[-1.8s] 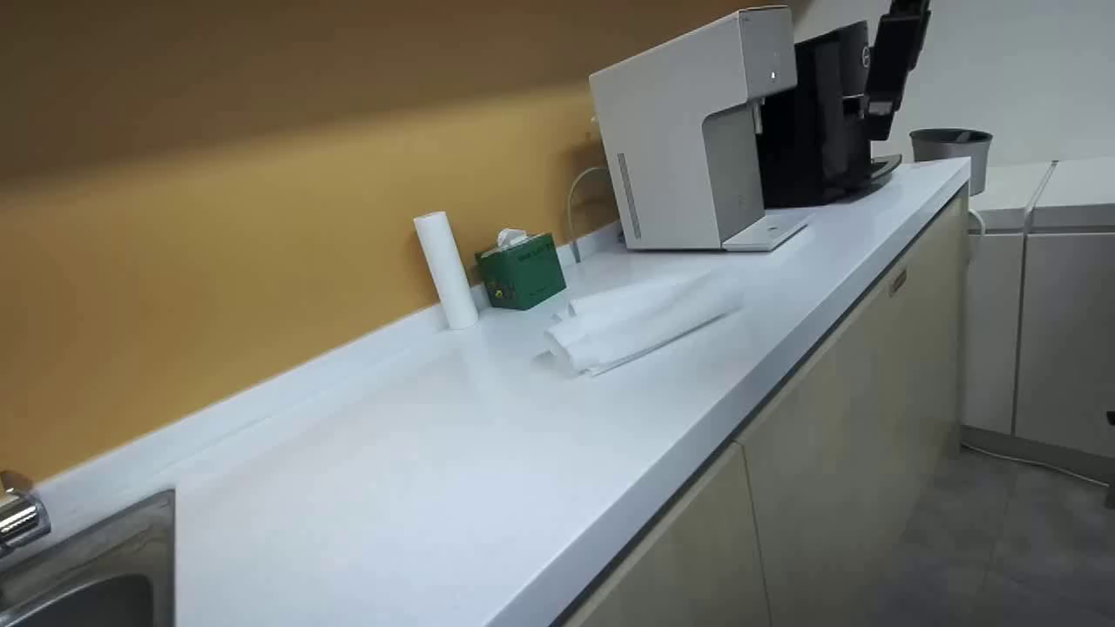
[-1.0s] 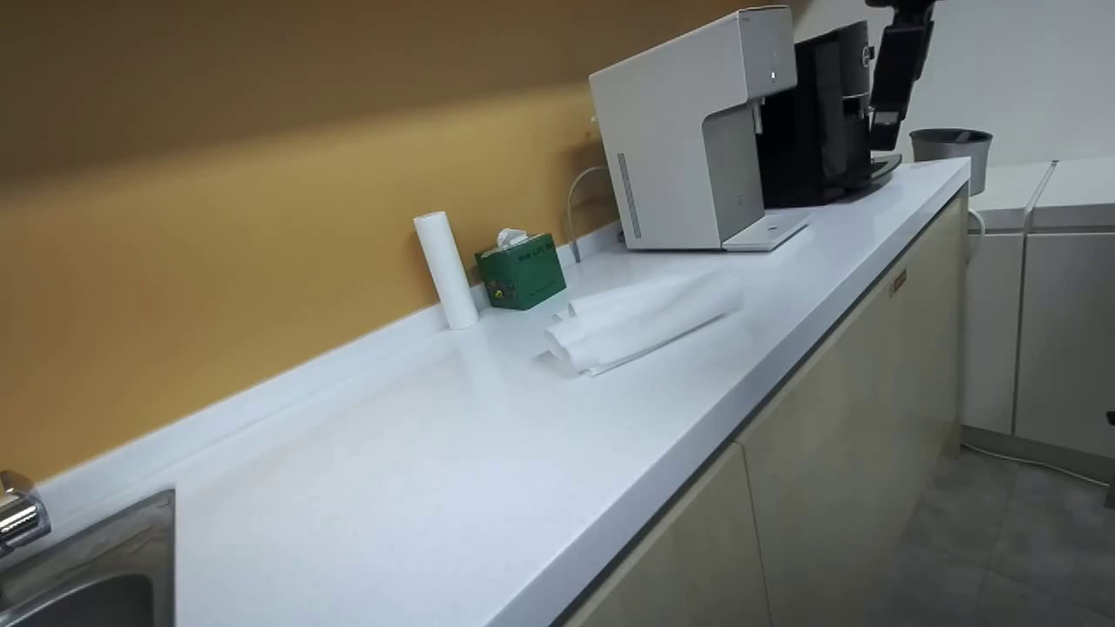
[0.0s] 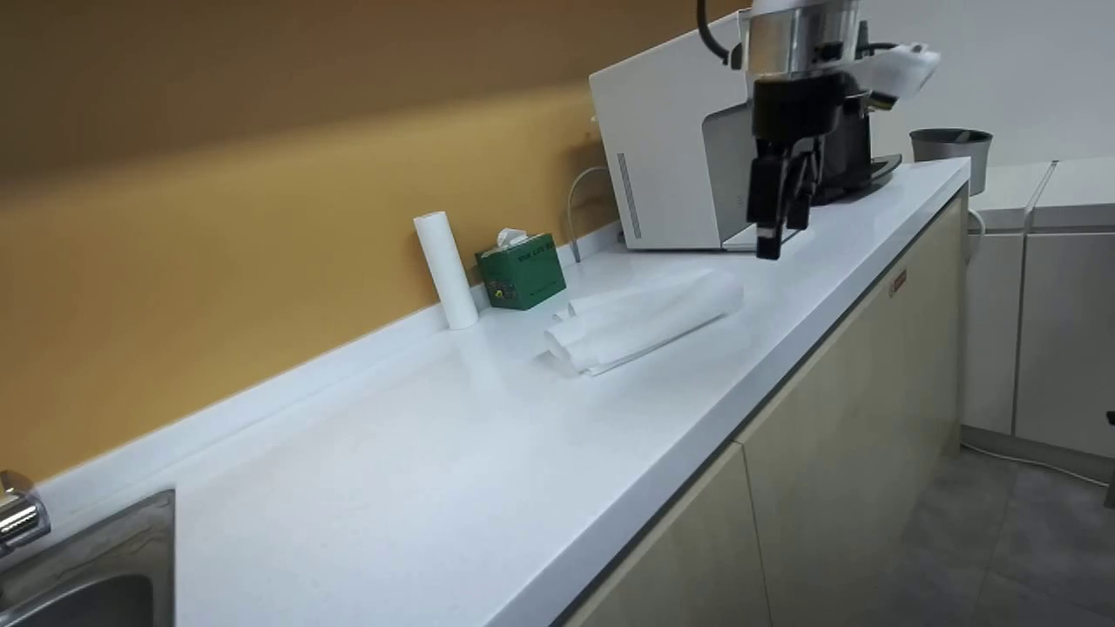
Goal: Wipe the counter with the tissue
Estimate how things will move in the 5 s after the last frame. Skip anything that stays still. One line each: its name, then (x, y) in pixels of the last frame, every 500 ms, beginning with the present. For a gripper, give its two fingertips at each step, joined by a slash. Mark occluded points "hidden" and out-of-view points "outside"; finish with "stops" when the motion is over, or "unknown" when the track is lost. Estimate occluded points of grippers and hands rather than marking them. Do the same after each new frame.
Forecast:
white paper tissue: (641, 320) (641, 320) (641, 320) (641, 322) (637, 324) (638, 319) (685, 287) (722, 275) (713, 302) (704, 329) (731, 312)
gripper: (795, 229)/(769, 256) (710, 238)/(675, 267) (707, 230)/(671, 258) (709, 265)/(676, 294) (687, 310)/(668, 329) (671, 321)/(668, 324) (719, 292)/(716, 294) (790, 269)/(787, 271) (771, 303)/(769, 306) (744, 345)/(743, 348) (770, 316)/(769, 319)

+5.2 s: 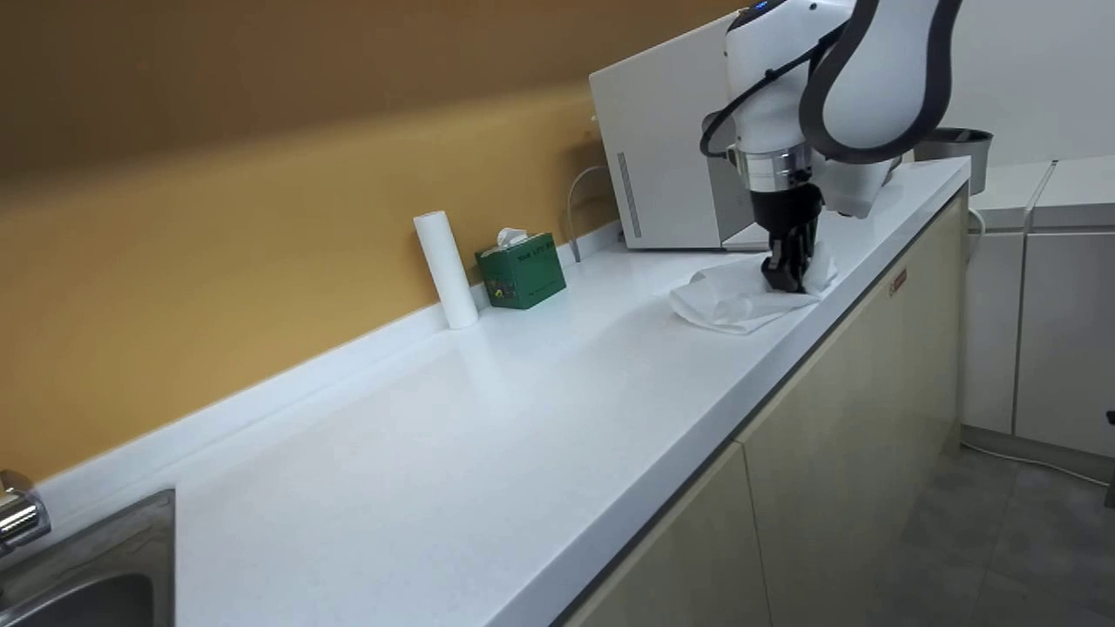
white paper tissue: (754, 291) (771, 271) (725, 303) (681, 343) (640, 364) (581, 362) (540, 342) (534, 323) (549, 303) (610, 314) (666, 324)
gripper: (798, 295)/(796, 298) (816, 279)/(814, 282) (771, 305)/(769, 308) (737, 344)/(736, 347) (699, 363)/(698, 366) (629, 357)/(628, 360) (582, 339)/(581, 342) (563, 325)/(562, 328) (592, 306)/(590, 308) (636, 310)/(635, 313) (733, 320)/(732, 323)

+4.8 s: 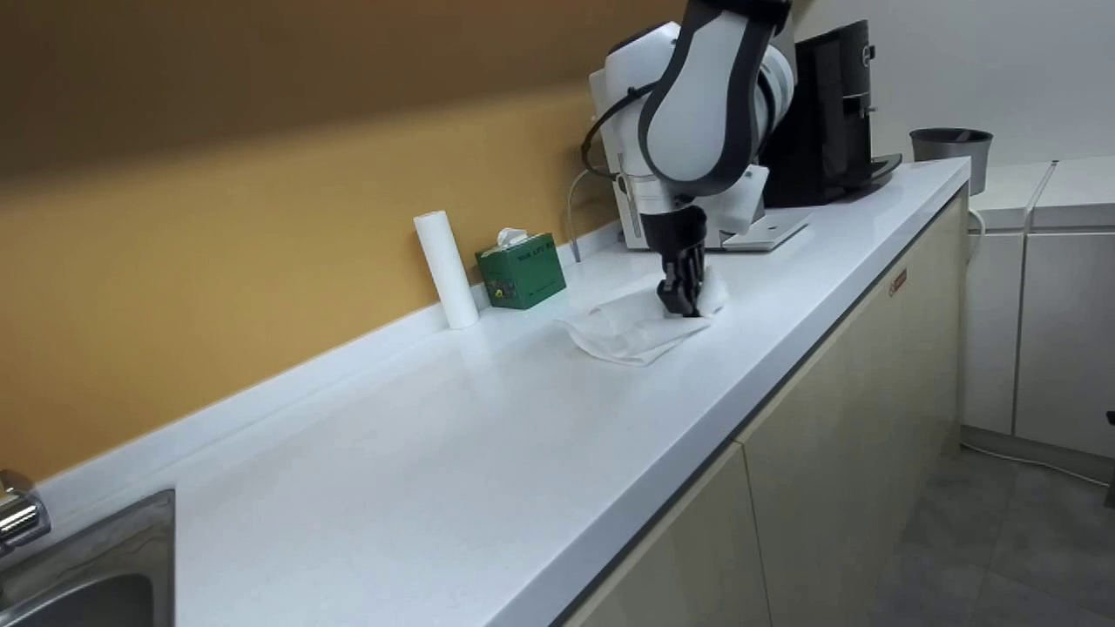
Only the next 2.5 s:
white paper tissue: (646, 320) (694, 329) (672, 328) (641, 326) (632, 325) (632, 322)
gripper: (691, 319)/(690, 321) (762, 325)/(761, 327) (728, 328)/(726, 331) (686, 326)/(684, 329) (666, 308)/(653, 326) (643, 250)/(618, 280)

